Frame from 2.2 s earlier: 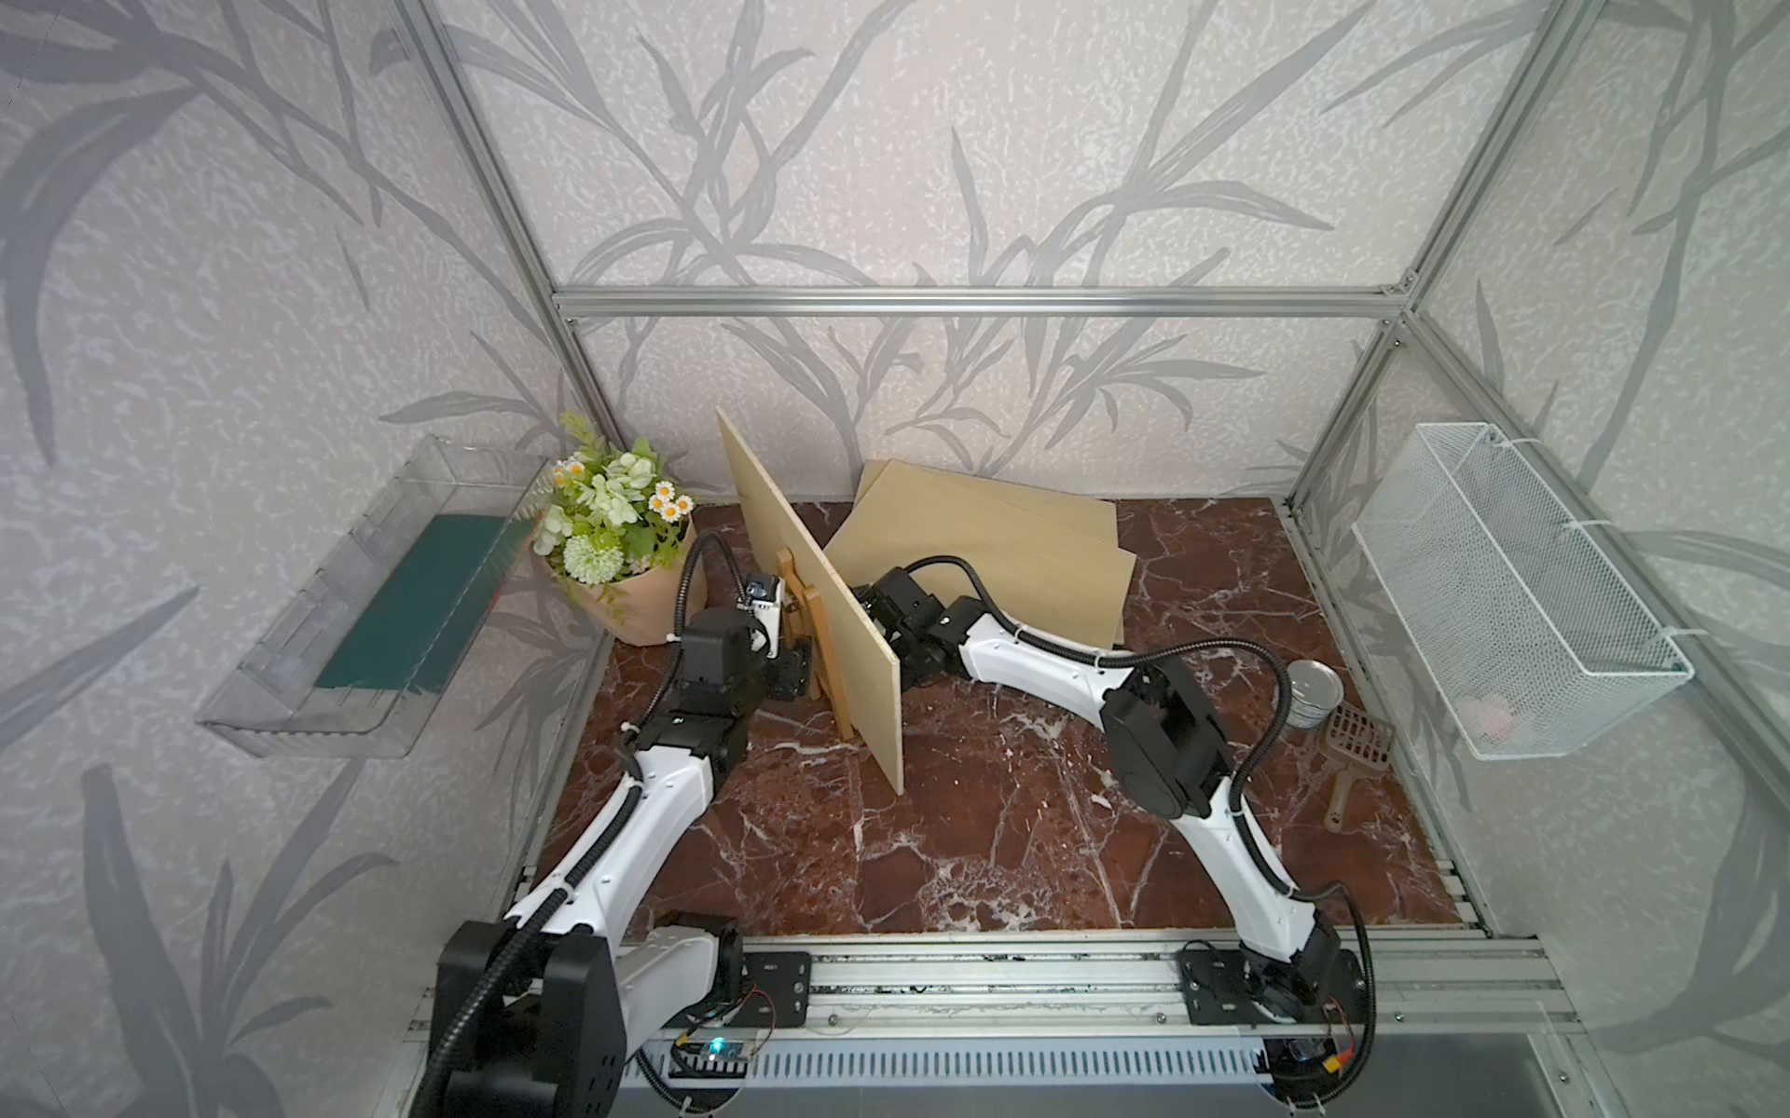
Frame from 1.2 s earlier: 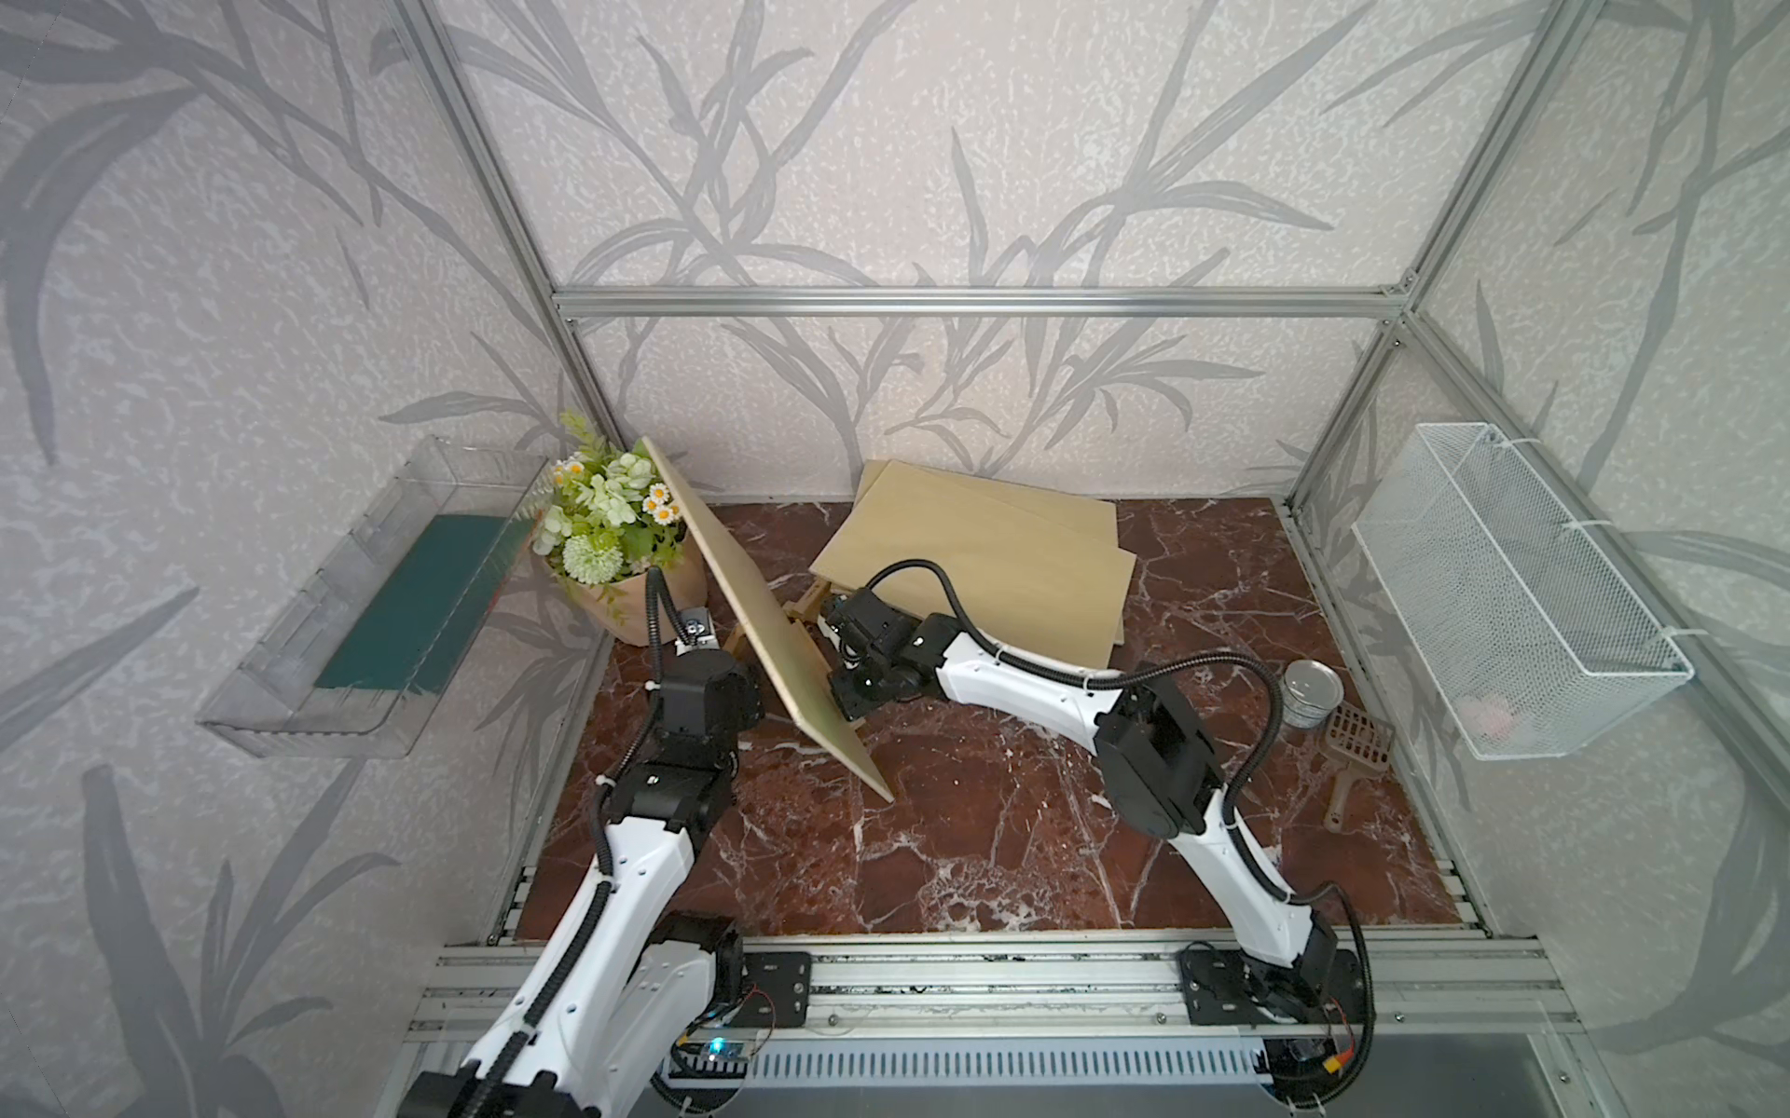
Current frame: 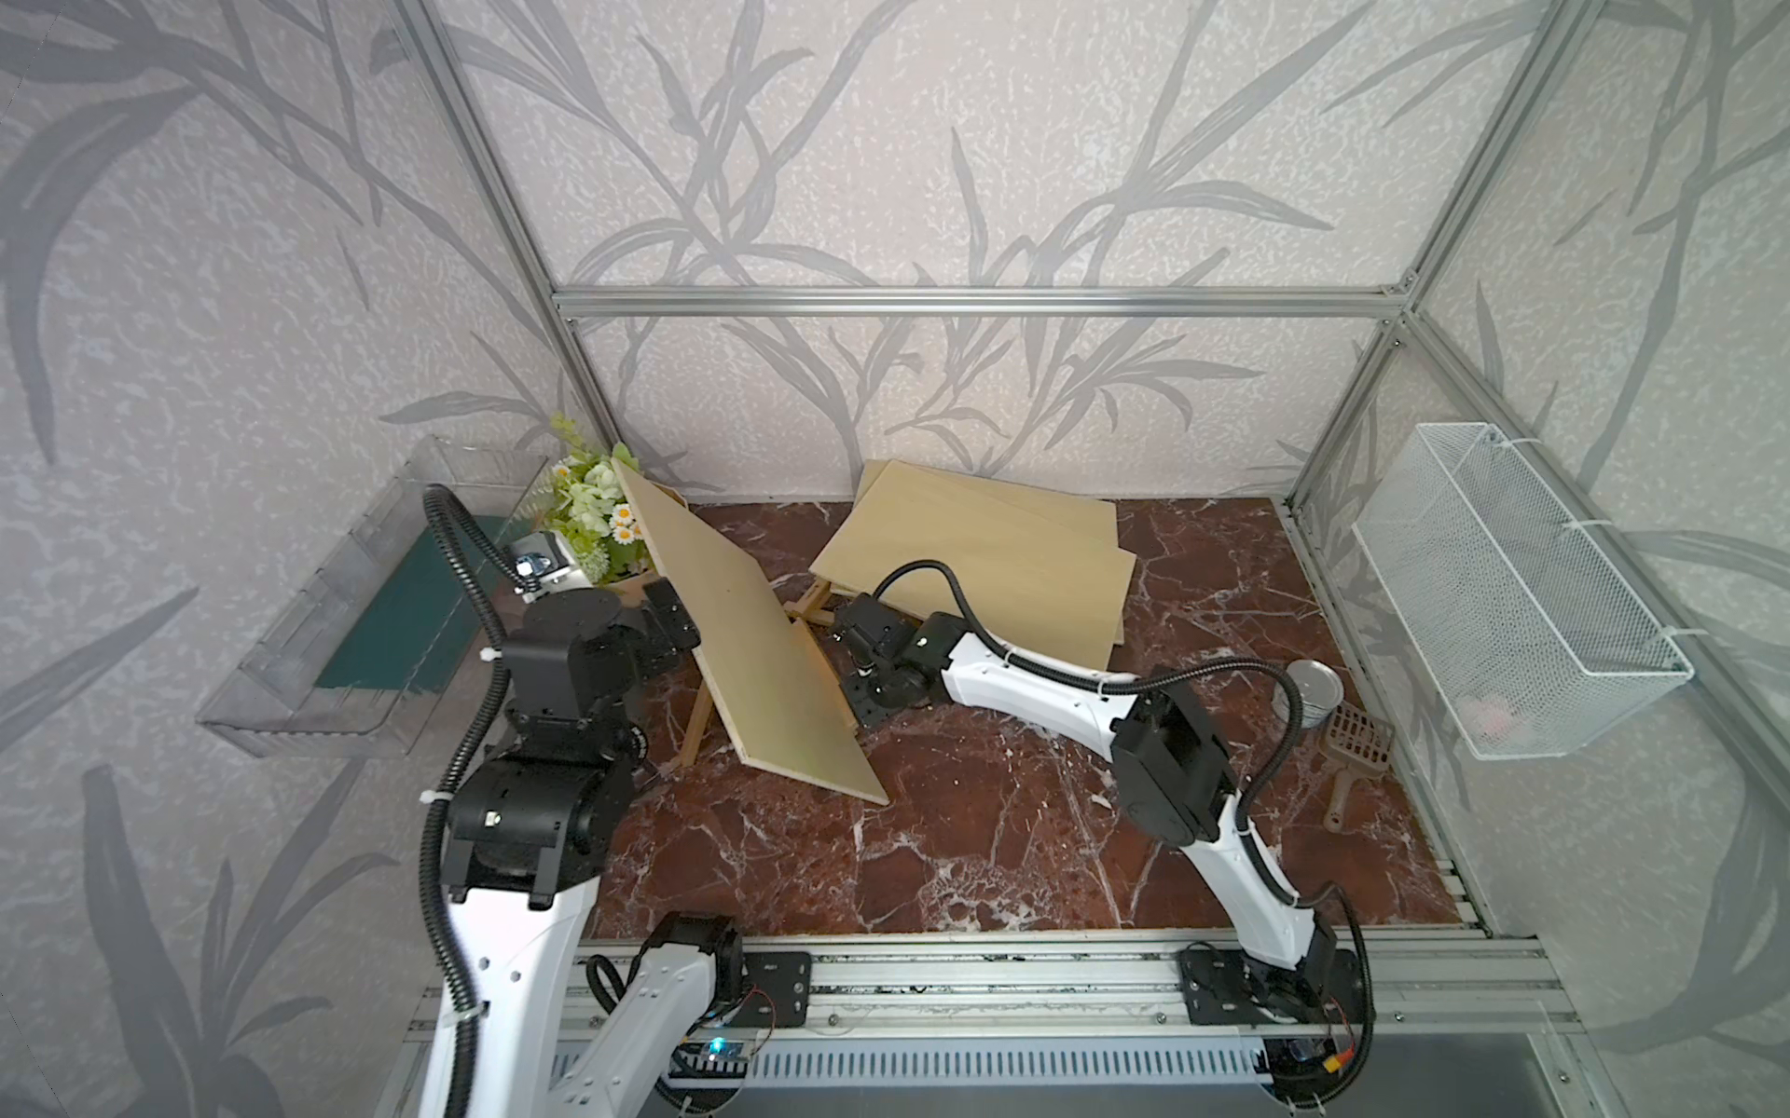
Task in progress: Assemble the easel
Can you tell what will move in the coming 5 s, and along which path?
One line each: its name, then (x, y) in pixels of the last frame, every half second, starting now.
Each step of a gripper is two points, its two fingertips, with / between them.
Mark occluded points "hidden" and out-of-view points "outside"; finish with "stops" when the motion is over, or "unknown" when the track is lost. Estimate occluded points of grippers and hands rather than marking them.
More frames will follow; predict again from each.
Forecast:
left gripper: (682, 601)/(696, 640) (858, 616)/(858, 654) (984, 627)/(974, 664) (913, 619)/(905, 655) (857, 610)/(852, 647) (866, 600)/(860, 640) (869, 598)/(865, 640) (853, 596)/(855, 640) (843, 594)/(846, 636) (828, 567)/(831, 612) (810, 552)/(812, 596)
right gripper: (853, 704)/(870, 729) (921, 673)/(941, 697) (961, 640)/(982, 663) (884, 596)/(898, 622) (821, 560)/(830, 588) (818, 555)/(826, 583) (823, 563)/(832, 591) (827, 571)/(836, 599) (842, 634)/(856, 664) (862, 685)/(878, 710) (851, 693)/(868, 718)

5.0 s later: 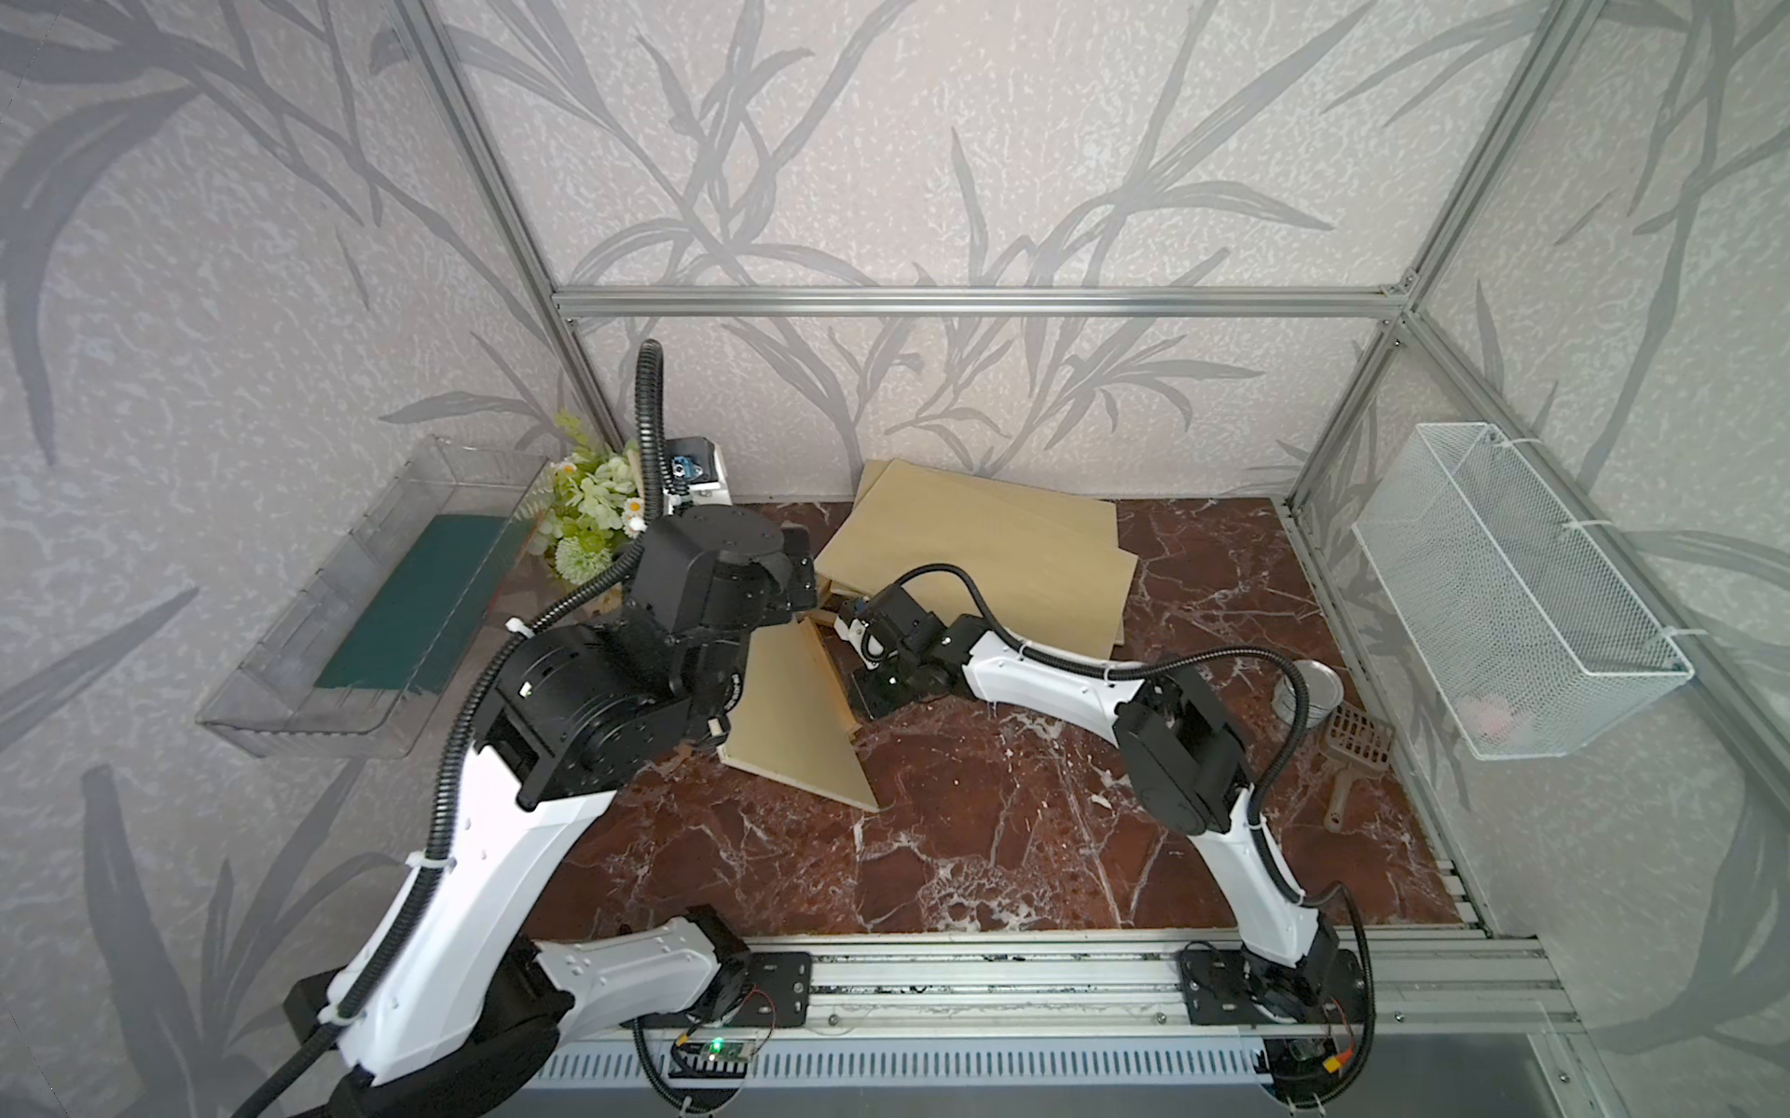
plywood board: (744, 648) (709, 663) (687, 652) (660, 640) stops
small wooden easel: (752, 668) (731, 681) (715, 685) stops
left gripper: (808, 551)/(811, 595) (811, 562)/(812, 606) (835, 597)/(828, 639) (875, 615)/(866, 654) (944, 579)/(945, 617) (972, 617)/(980, 653) (988, 617)/(993, 641) (989, 628)/(992, 650) stops
right gripper: (850, 693)/(867, 718) (812, 730)/(834, 751) (772, 729)/(794, 747) (820, 688)/(837, 708) (1009, 574)/(1021, 597) (1044, 596)/(1061, 619) (1050, 609)/(1069, 631) (1053, 616)/(1073, 639) (1060, 619)/(1078, 641) (1057, 579)/(1071, 601) (1050, 500)/(1061, 519)

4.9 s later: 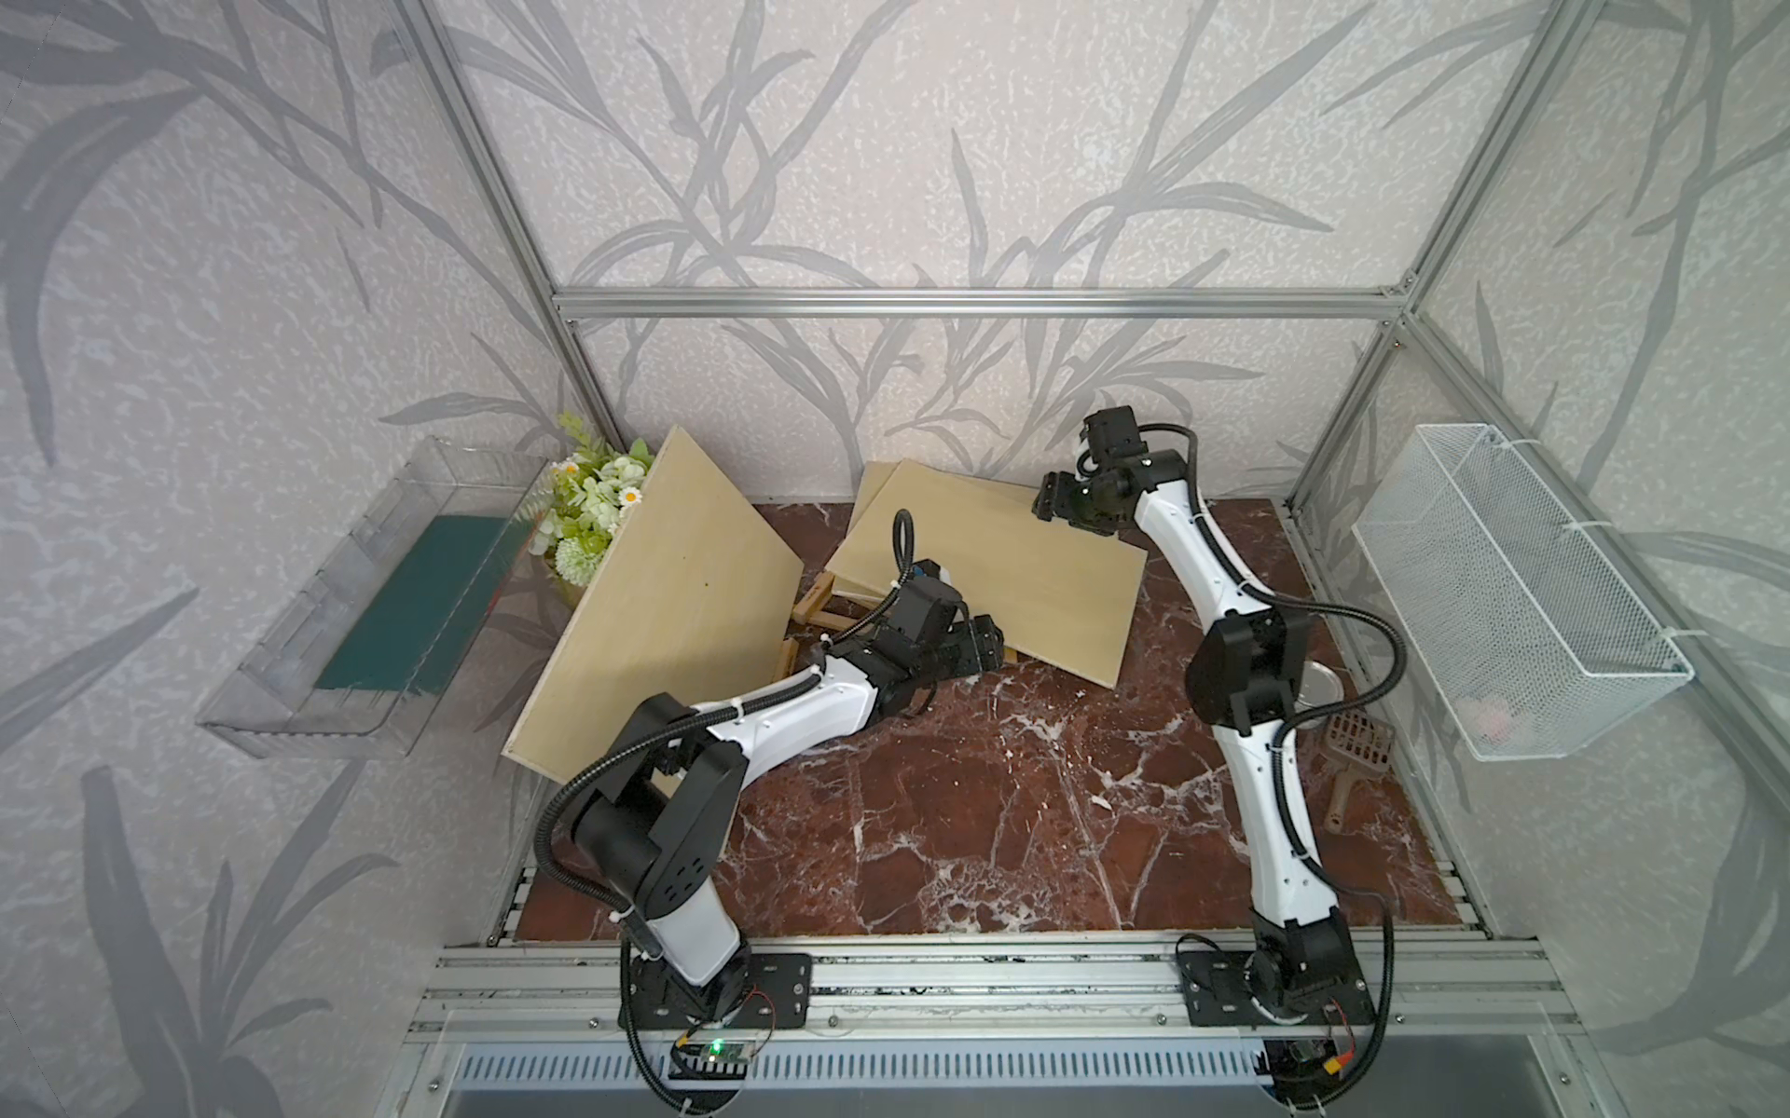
plywood board: (996, 567) (995, 569) (981, 590) (968, 612) (979, 654) (971, 653) (964, 652) (957, 651) (918, 617) (837, 571) (798, 571)
left gripper: (993, 626)/(998, 660) (986, 615)/(995, 648) (966, 615)/(976, 646) (945, 615)/(957, 643) (931, 646)/(943, 668) (927, 649)/(934, 670) (923, 652)/(925, 672) (915, 651)/(915, 671) (874, 617)/(871, 651) (804, 586)/(803, 638) (780, 594)/(788, 644)
right gripper: (1038, 500)/(1046, 520) (1081, 500)/(1097, 520) (1056, 541)/(1067, 560) (1032, 581)/(1038, 601) (1046, 643)/(1057, 662) (1037, 646)/(1051, 665) (1029, 649)/(1044, 667) (1024, 657)/(1041, 674) (1020, 626)/(1030, 650) (992, 603)/(1004, 627) (950, 623)/(960, 650)

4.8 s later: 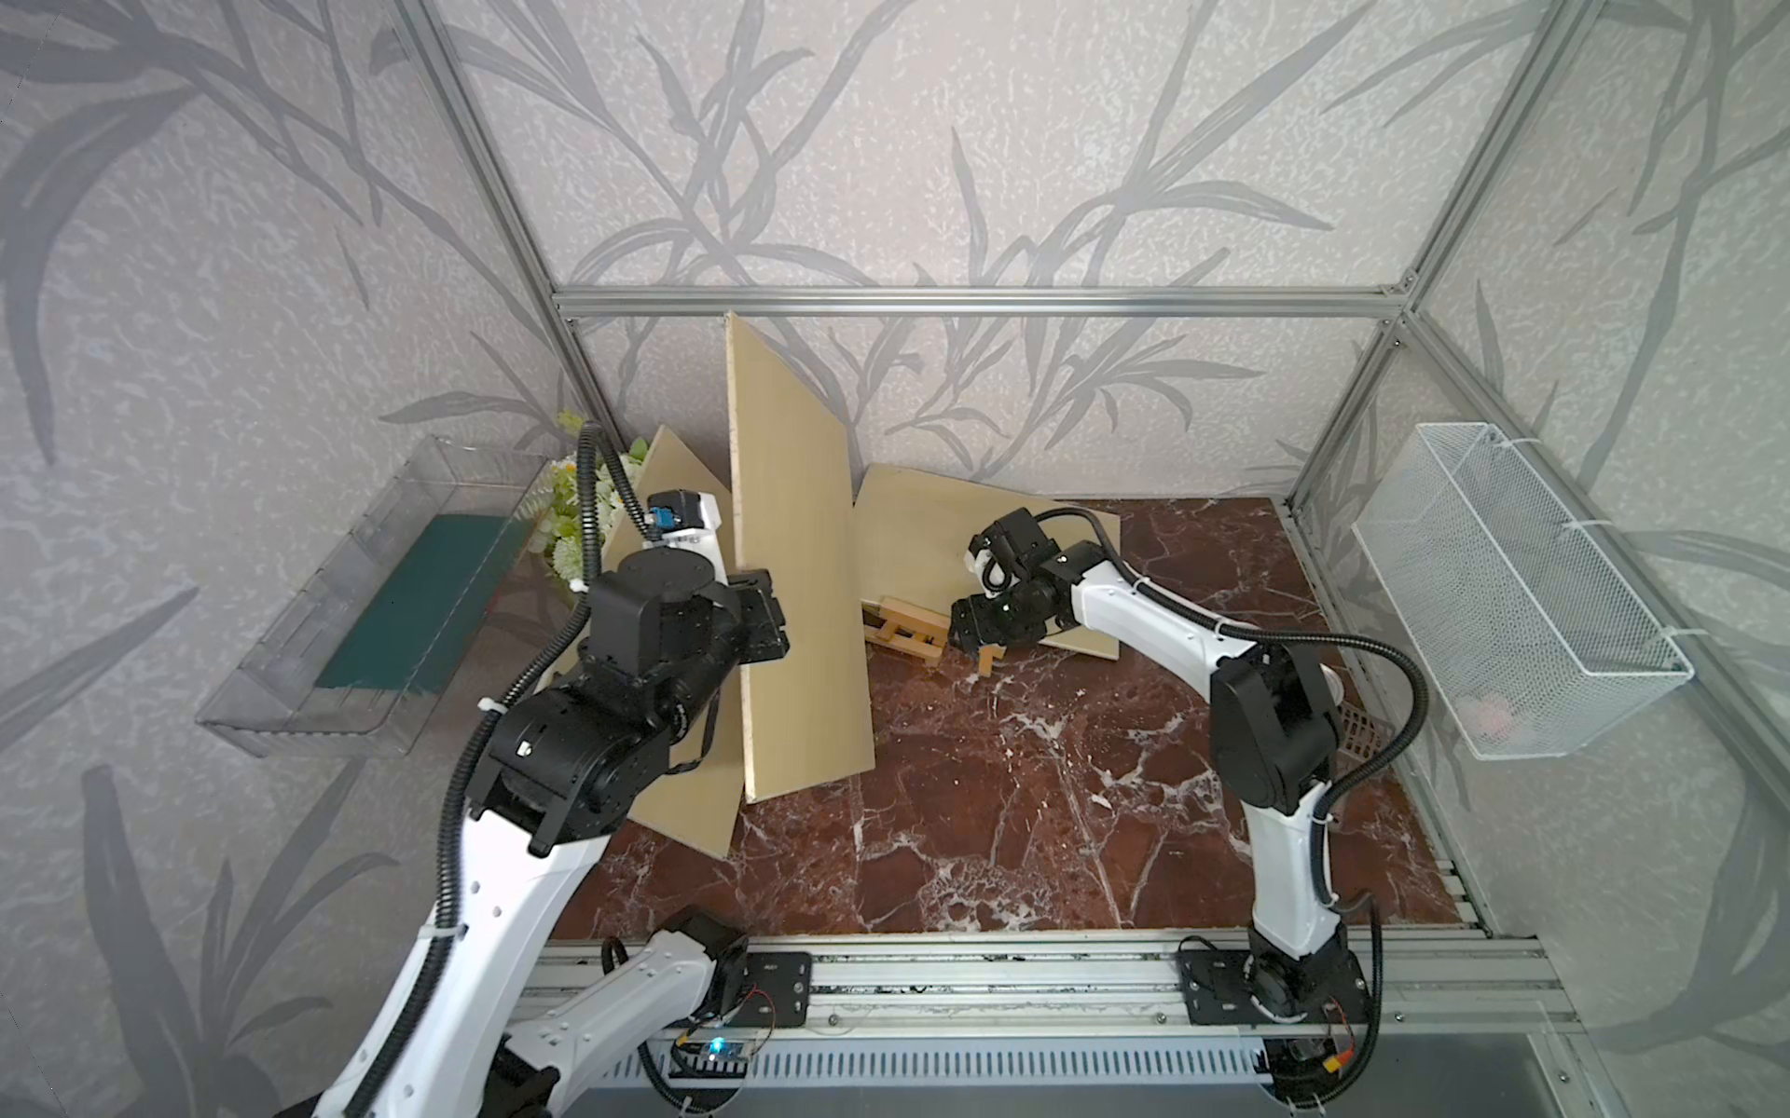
plywood board: (797, 567) (801, 576) (806, 581) (814, 583) (817, 586) (817, 589) (818, 591) (818, 593) (817, 593) (828, 601) (838, 605)
plywood board: (984, 559) (988, 562) (1001, 572) (1024, 583) (1041, 580) (1074, 563) (1113, 546) (1136, 538) stops
small wooden easel: (867, 607) (867, 608) (867, 610) (871, 612) (877, 610) (878, 609) (878, 609) (878, 609) (878, 609) (925, 623) (962, 633)
small wooden easel: (959, 607) (961, 612) (964, 618) (973, 619) (992, 613) (1032, 610) (1091, 609) (1130, 609) stops
left gripper: (778, 593)/(786, 643) (783, 596)/(791, 645) (788, 599)/(797, 646) (794, 601)/(803, 644) (797, 601)/(805, 643) (799, 601)/(807, 645) (801, 602)/(810, 647) (803, 604)/(811, 648) (803, 604)/(811, 648) (811, 602)/(818, 647) (818, 599)/(824, 644)
right gripper: (954, 618)/(962, 646) (943, 632)/(957, 656) (937, 642)/(954, 665) (947, 641)/(963, 664) (970, 636)/(987, 658) (1014, 634)/(1033, 657) (1035, 619)/(1052, 644) (981, 601)/(994, 629) (892, 611)/(905, 637) (955, 634)/(971, 657) (1000, 639)/(1017, 661)

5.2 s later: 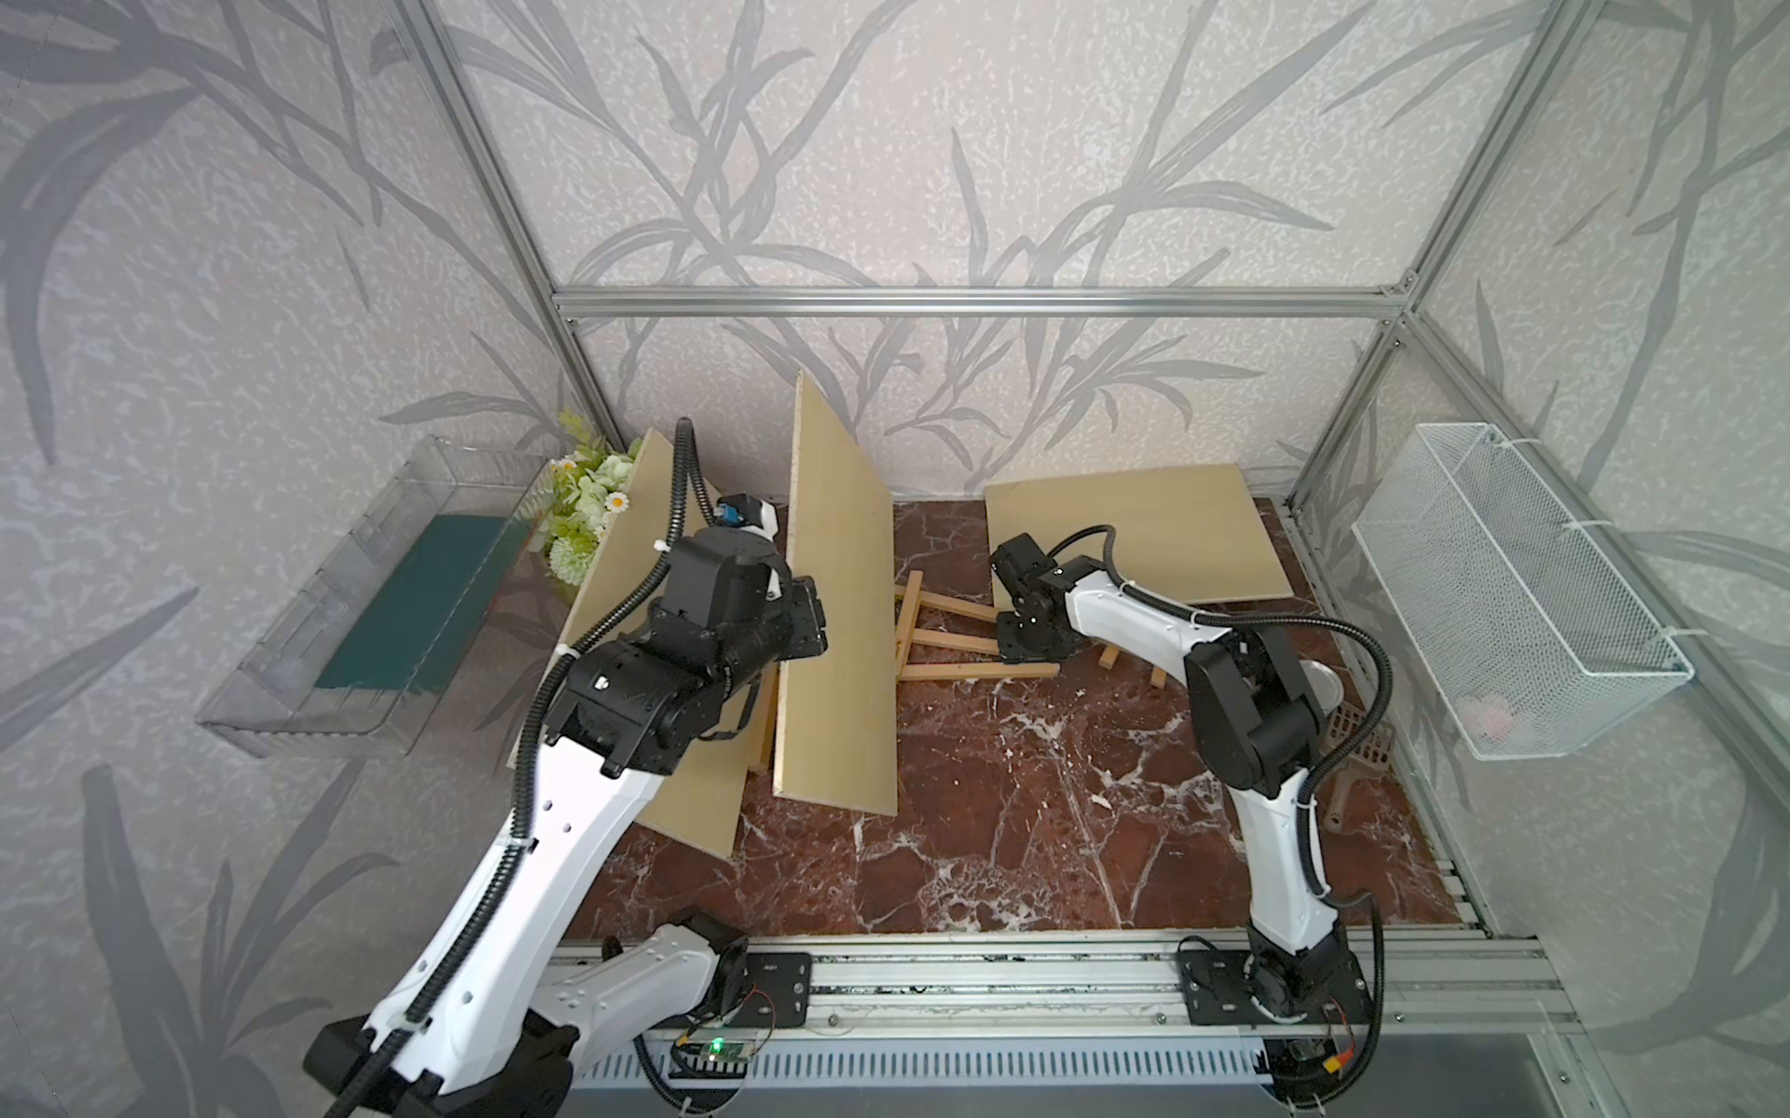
plywood board: (839, 604) (836, 598) (820, 551) (810, 556) (805, 570) (808, 586) (819, 604) (814, 607) (826, 616) (844, 592) (839, 545)
small wooden easel: (965, 634) (976, 640) (1010, 620) (1015, 661) (983, 687) (943, 672) (940, 669) (929, 674) (933, 661) (945, 641) (943, 612)
left gripper: (819, 598)/(825, 643) (817, 595)/(822, 640) (794, 567)/(802, 617) (794, 566)/(800, 616) (794, 574)/(799, 622) (793, 581)/(799, 630) (800, 591)/(808, 635) (800, 595)/(808, 640) (815, 599)/(823, 640) (835, 574)/(843, 611) (856, 511)/(859, 548)
right gripper: (1001, 640)/(1018, 662) (1021, 643)/(1038, 665) (1060, 601)/(1078, 627) (1029, 622)/(1057, 646) (950, 648)/(978, 668) (918, 636)/(946, 656) (924, 627)/(952, 651) (889, 620)/(915, 648) (899, 607)/(923, 638) (984, 546)/(1003, 586) (1012, 567)/(1026, 612)

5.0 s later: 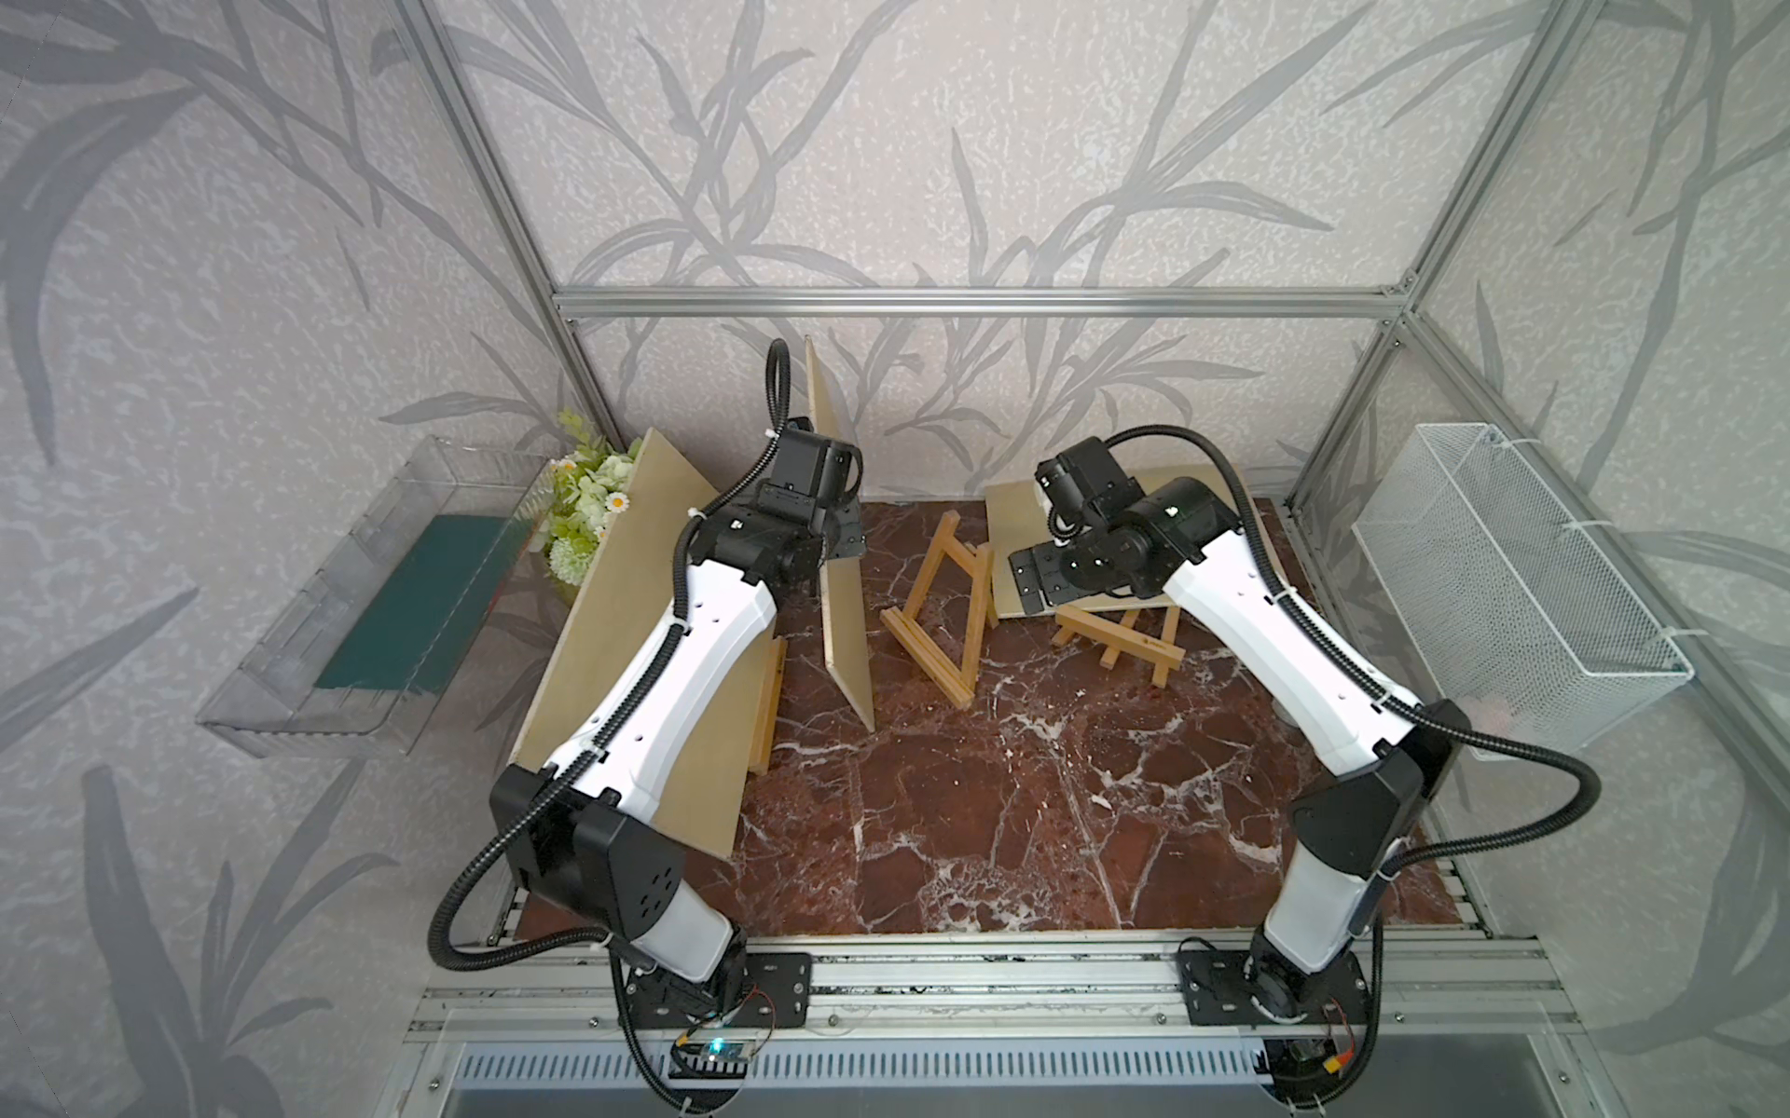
plywood board: (839, 545) (856, 581) (805, 556) (800, 558) (816, 576) (838, 609) (859, 608) (880, 607) (896, 597) (941, 592) (982, 593)
left gripper: (856, 511)/(859, 548) (853, 528)/(859, 565) (797, 542)/(808, 587) (796, 543)/(807, 587) (808, 548)/(818, 586) (834, 547)/(839, 581) (863, 545)/(868, 577) (892, 543)/(898, 574) (913, 529)/(919, 560) (968, 493)/(976, 523) (996, 472)/(1004, 503)
right gripper: (1012, 567)/(1026, 612) (1018, 559)/(1026, 598) (1001, 604)/(1007, 634) (975, 650)/(977, 681) (965, 643)/(964, 678) (1032, 602)/(1029, 638) (1032, 607)/(1031, 644) (1032, 611)/(1032, 650) (1034, 608)/(1036, 650) (1044, 599)/(1043, 639) (1060, 593)/(1057, 632)

